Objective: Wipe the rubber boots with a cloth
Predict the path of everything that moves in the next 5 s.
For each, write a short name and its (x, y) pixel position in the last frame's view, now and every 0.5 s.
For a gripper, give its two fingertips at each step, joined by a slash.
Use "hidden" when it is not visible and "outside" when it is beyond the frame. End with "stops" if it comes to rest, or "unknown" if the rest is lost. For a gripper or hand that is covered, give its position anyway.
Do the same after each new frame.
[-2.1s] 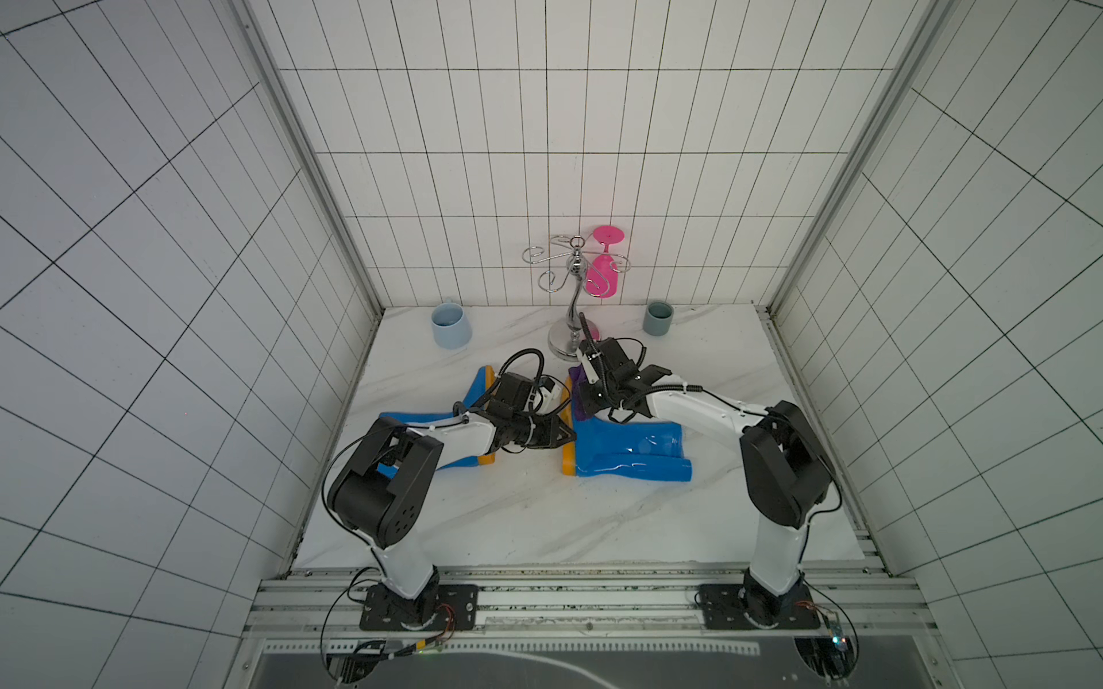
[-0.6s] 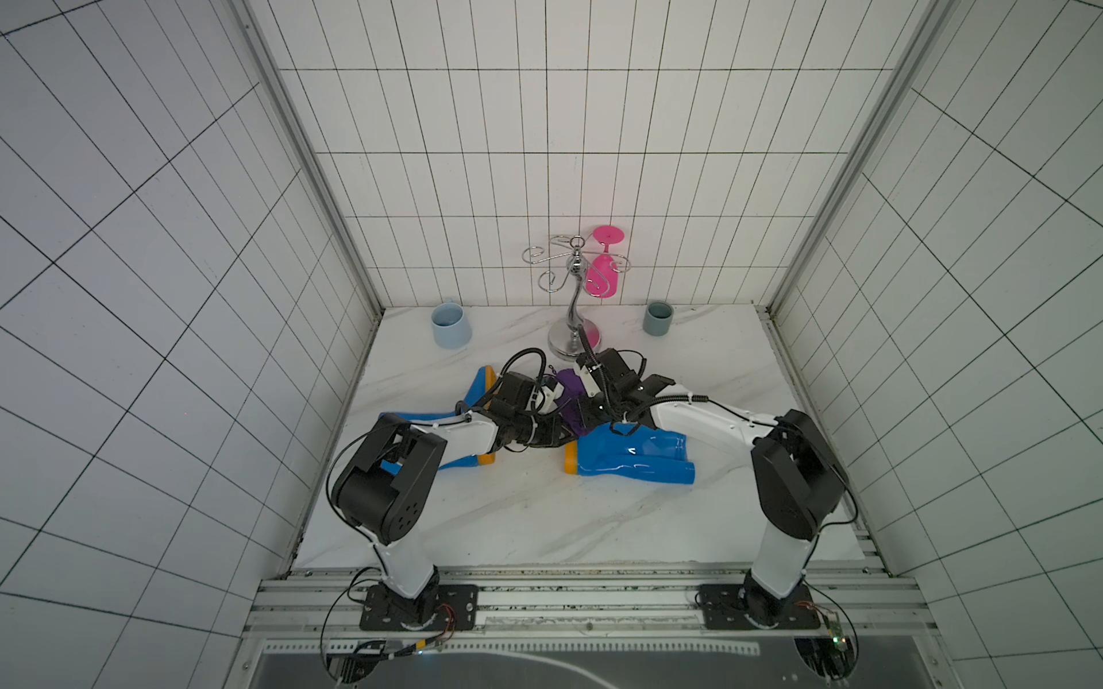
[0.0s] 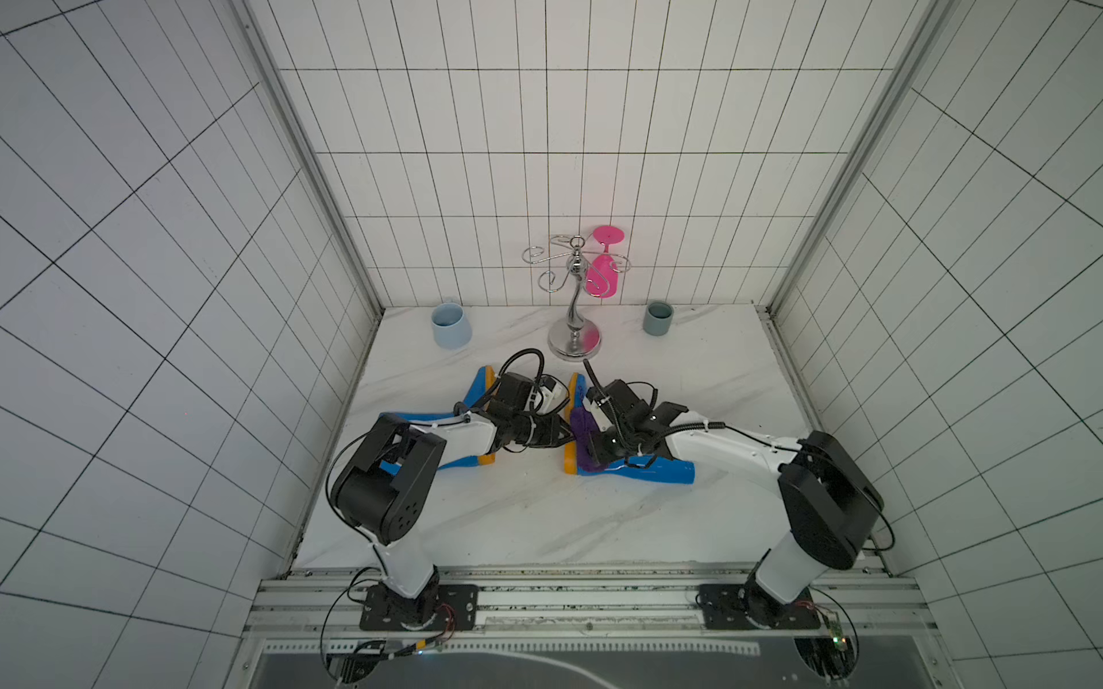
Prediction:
purple cloth: (589, 439) (593, 436) (591, 381) (588, 385) (604, 403) (631, 420) (689, 426) (734, 417) (748, 424) stops
robot's right gripper: (588, 453)/(590, 452) (605, 450)/(606, 449) (590, 377)/(592, 377) (589, 391)/(591, 391) (604, 412)/(607, 412) (637, 424)/(639, 424) (688, 437)/(690, 437) (735, 419)/(737, 420) (736, 422)/(763, 428) (709, 390)/(734, 403) (677, 452)/(693, 477)

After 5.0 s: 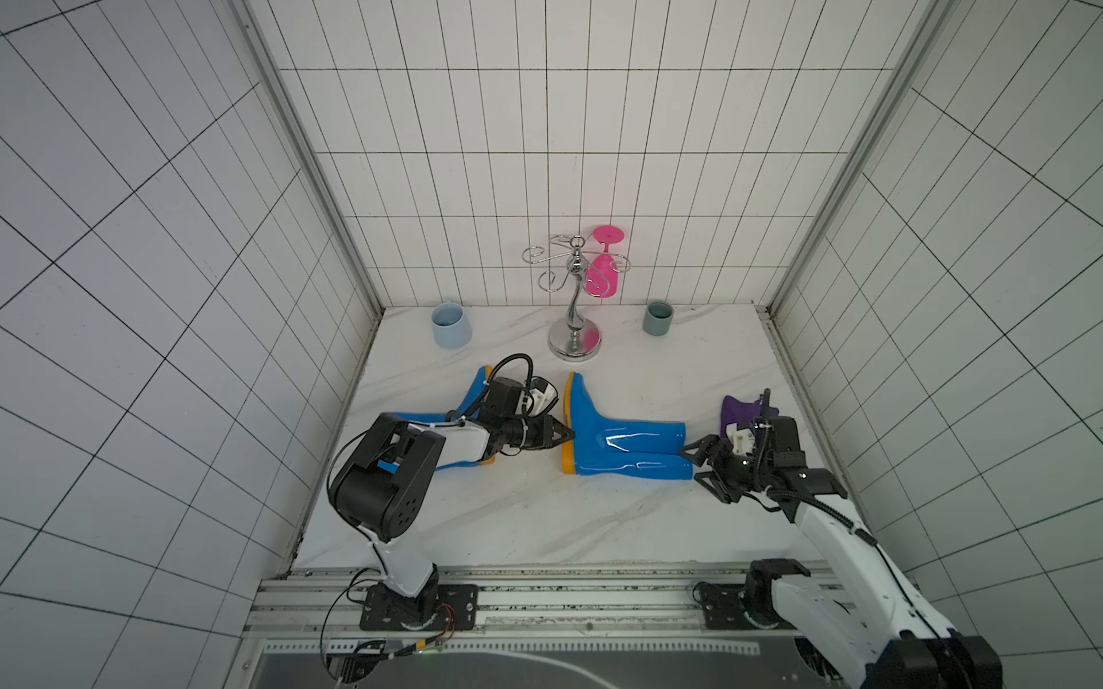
blue rubber boot: (622, 441) (622, 441) (620, 439) (616, 431) (632, 397) (638, 382) (640, 374) (641, 369) (645, 371) (650, 373) (655, 369)
robot's left gripper: (567, 438)/(572, 437) (567, 438)/(572, 437) (568, 438)/(572, 437) (568, 437)/(573, 436) (551, 447)/(560, 445) (549, 423)/(559, 421) (551, 417)/(561, 414) (558, 402)/(567, 400) (569, 374)/(578, 371) (574, 362)/(583, 359) (586, 357)/(594, 354)
robot's right gripper: (677, 452)/(693, 477) (670, 463)/(682, 492) (665, 455)/(676, 482) (675, 449)/(676, 450) (683, 367)/(685, 368) (692, 353)/(694, 352) (684, 332)/(685, 332) (673, 328)/(681, 323) (681, 325)/(709, 314) (691, 372)/(714, 372) (657, 438)/(677, 442)

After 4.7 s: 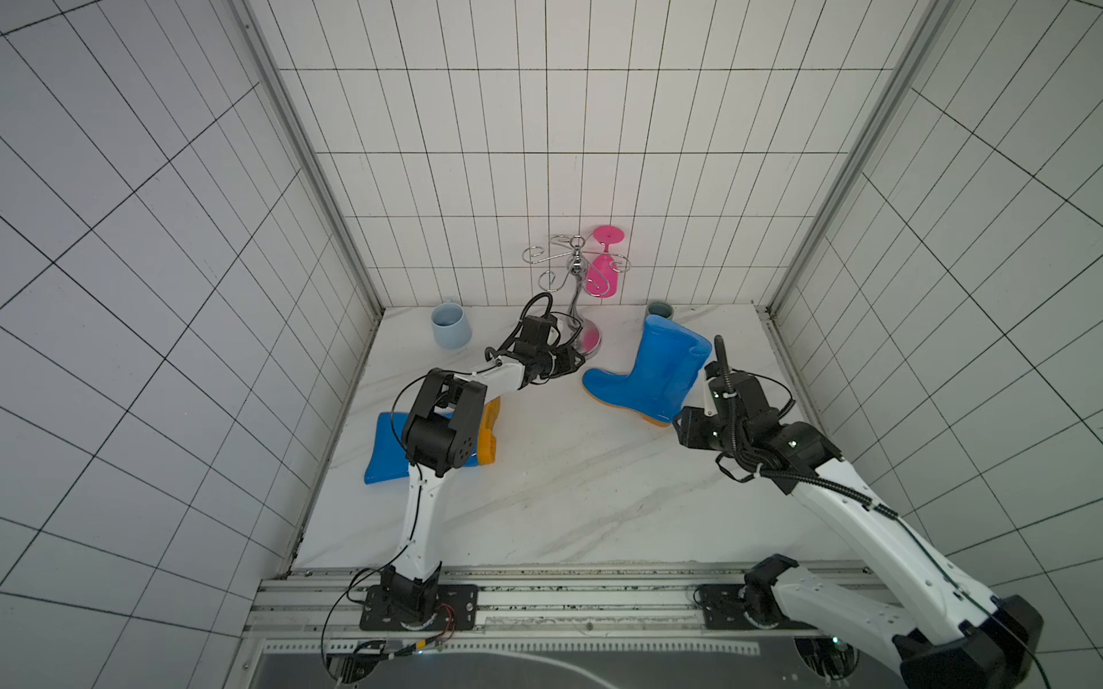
blue rubber boot: (651, 374) (657, 366) (662, 363) (665, 364) (664, 353) stops
robot's left gripper: (577, 363)/(586, 360) (588, 356)/(596, 354) (597, 365)/(606, 363) (606, 380)/(614, 379) (621, 391)/(630, 390) (642, 395)/(650, 394) (613, 397)/(622, 395) (524, 391)/(534, 387) (431, 449)/(444, 436) (438, 488)/(445, 469) (433, 479)/(438, 460)
robot's right gripper: (674, 420)/(695, 423) (646, 435)/(663, 439) (646, 424)/(660, 432) (658, 418)/(671, 427) (671, 385)/(682, 394) (682, 371)/(692, 380) (700, 365)/(712, 374) (670, 373)/(685, 378) (629, 405)/(645, 404) (626, 408)/(642, 407) (620, 411)/(636, 410)

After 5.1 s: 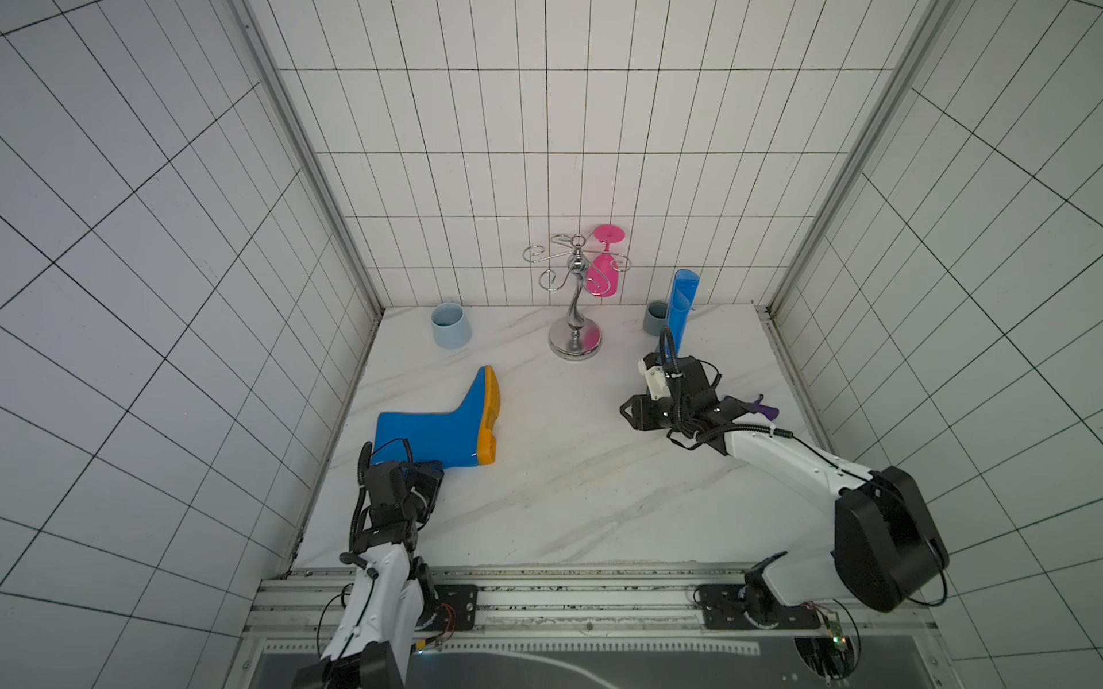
blue rubber boot: (439, 434) (439, 431) (467, 413) (544, 411) (621, 465) (624, 469) (590, 461) (582, 456) stops
robot's left gripper: (434, 482)/(439, 463) (429, 466)/(430, 462) (449, 428)/(450, 428) (540, 433)/(541, 433) (623, 501)/(623, 501) (618, 504)/(619, 505) (575, 502)/(576, 503) (579, 480)/(581, 482) (574, 472)/(584, 487) (570, 450)/(590, 469) (522, 421)/(547, 429)
robot's right gripper: (620, 411)/(635, 409) (619, 412)/(635, 410) (636, 400)/(652, 398) (675, 396)/(693, 396) (705, 393)/(724, 395) (722, 378)/(742, 382) (710, 381)/(729, 384) stops

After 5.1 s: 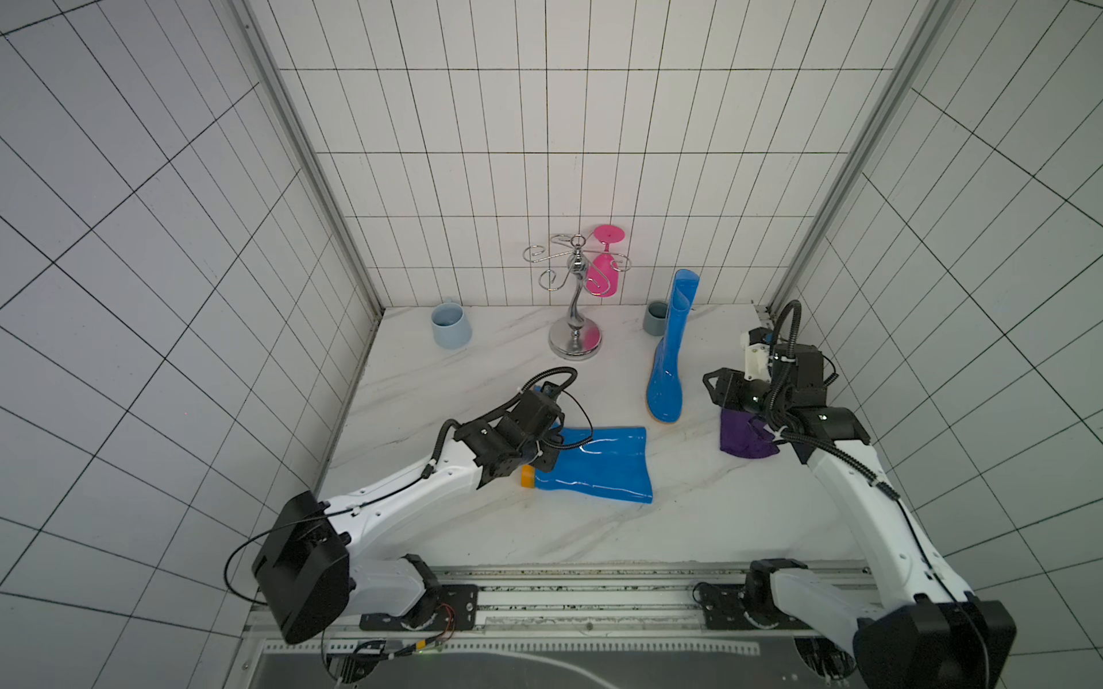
purple cloth: (746, 427) (746, 427) (746, 427) (746, 427) (746, 427) (746, 418) (733, 410) (640, 439) (586, 432) (556, 449) (555, 454)
robot's left gripper: (534, 435)/(558, 445) (586, 469)/(602, 492) (587, 457)/(603, 480) (521, 409)/(546, 418) (504, 424)/(528, 425) (509, 427)/(531, 427) (511, 442)/(530, 442) (511, 455)/(529, 456) (512, 459)/(528, 460) stops
robot's right gripper: (704, 378)/(723, 382) (705, 378)/(724, 381) (718, 391)/(739, 399) (725, 416)/(751, 428) (729, 427)/(754, 438) (739, 426)/(741, 426) (731, 413)/(733, 414) (639, 444)/(641, 444) (589, 442)/(591, 442) (558, 462)/(560, 461) (552, 468)/(554, 467)

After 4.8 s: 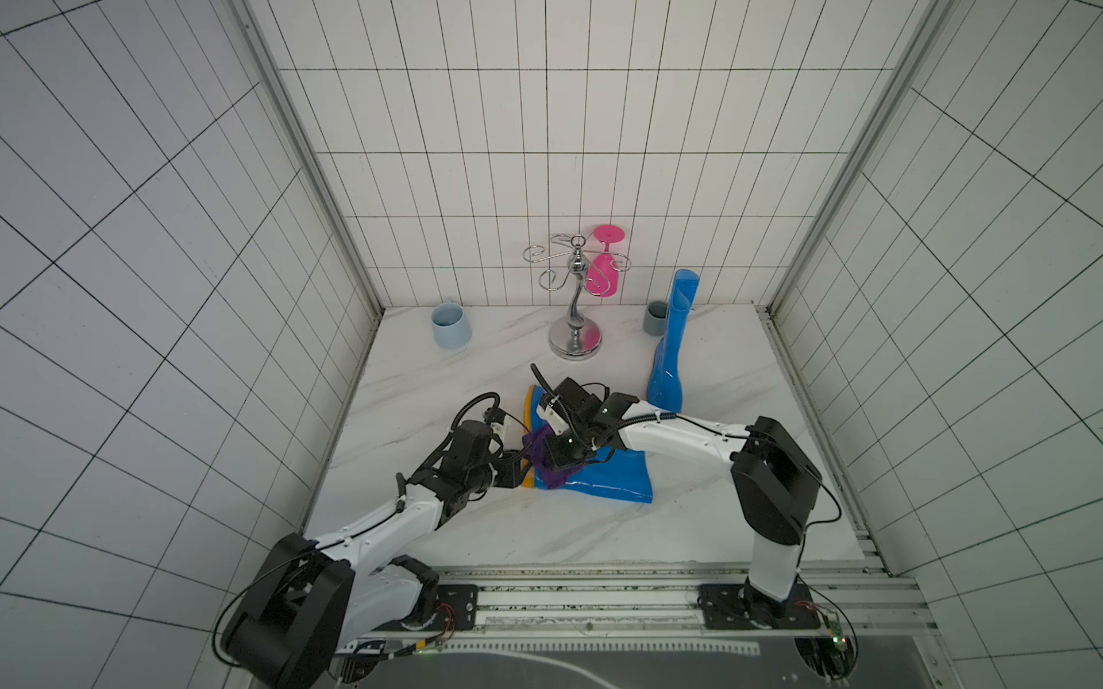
purple cloth: (550, 456) (562, 451) (612, 449) (619, 437) (570, 430) (585, 441) (625, 446) (590, 453) (564, 480) (578, 486) (610, 491)
robot's right gripper: (546, 465)/(548, 464) (567, 461)/(569, 460) (630, 463)/(632, 463) (639, 460)/(641, 460) (562, 433)/(564, 433) (575, 444)/(577, 444) (643, 459)/(645, 459) (597, 463)/(599, 463) (565, 495)/(567, 494) (575, 493)/(577, 492) (625, 508)/(627, 508)

